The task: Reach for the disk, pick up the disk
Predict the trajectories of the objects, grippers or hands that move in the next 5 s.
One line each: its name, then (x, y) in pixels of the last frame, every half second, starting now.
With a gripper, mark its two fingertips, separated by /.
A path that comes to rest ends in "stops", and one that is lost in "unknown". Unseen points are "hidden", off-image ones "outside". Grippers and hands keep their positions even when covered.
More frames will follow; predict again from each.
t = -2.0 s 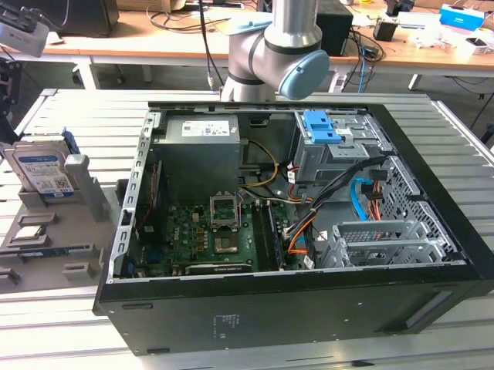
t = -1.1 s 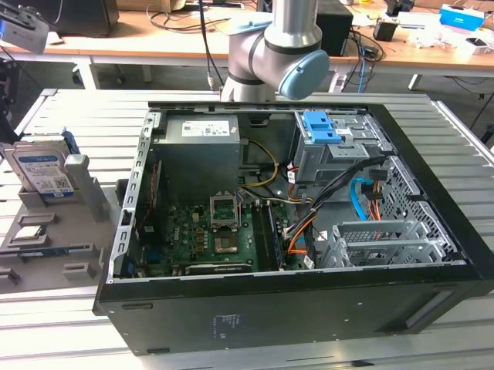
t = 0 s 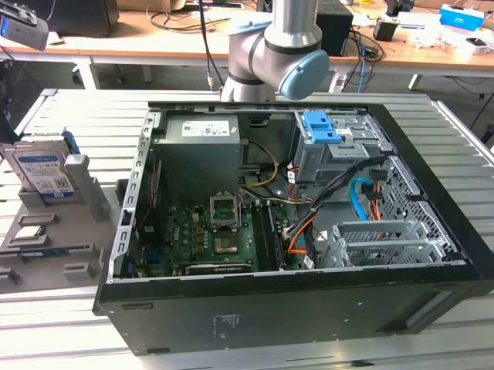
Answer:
black two-finger gripper: (8, 146)/(15, 141) (8, 145)/(15, 141) (9, 145)/(15, 140) (9, 145)/(15, 140) (10, 144)/(15, 140) (8, 146)/(15, 137) (6, 149)/(16, 133) (4, 151)/(17, 129) (7, 150)/(20, 128) (12, 148)/(24, 126) (16, 146)/(28, 125)

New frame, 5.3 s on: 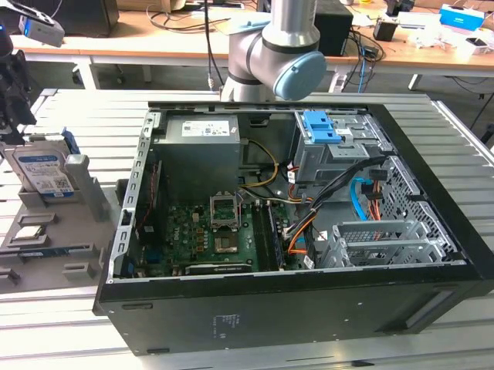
black two-finger gripper: (19, 144)/(31, 124) (19, 148)/(32, 128) (20, 153)/(32, 133) (21, 157)/(33, 137) (22, 160)/(34, 140) (23, 162)/(33, 145) (24, 162)/(31, 150) stops

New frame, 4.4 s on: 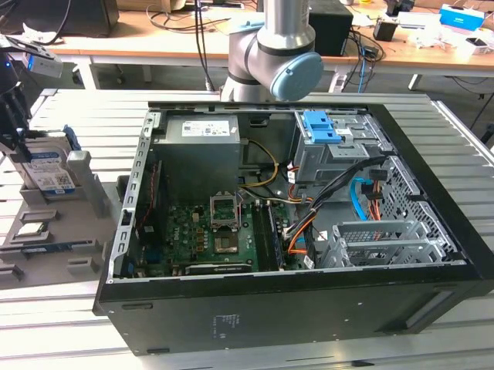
hard disk in blue caddy: (48, 164) (48, 164) (48, 163) (46, 160) (46, 158) (44, 155) (43, 152) (42, 150) (40, 146) (38, 143) (37, 139)
black two-finger gripper: (25, 161)/(30, 151) (25, 161)/(30, 151) (24, 160)/(29, 150) (22, 158)/(28, 148) (21, 155)/(26, 145) (19, 151)/(24, 141) (17, 149)/(22, 139) (15, 146)/(21, 136) (13, 142)/(18, 132) (10, 137)/(16, 127) (8, 134)/(14, 124)

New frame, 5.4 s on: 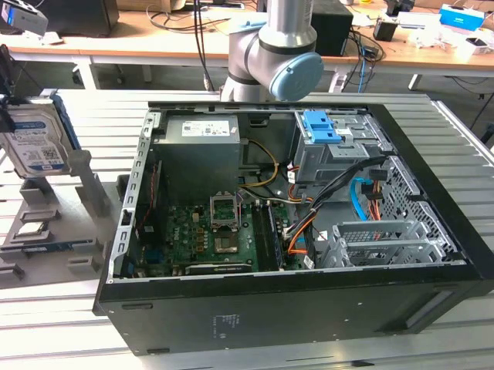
hard disk in blue caddy: (36, 136) (35, 133) (34, 128) (33, 124) (31, 118) (30, 112) (28, 107) (27, 103) (26, 99) (24, 94) (23, 91)
black two-finger gripper: (7, 131)/(12, 121) (5, 127)/(10, 117) (3, 122)/(8, 112) (2, 119)/(7, 109) outside outside outside outside outside outside outside

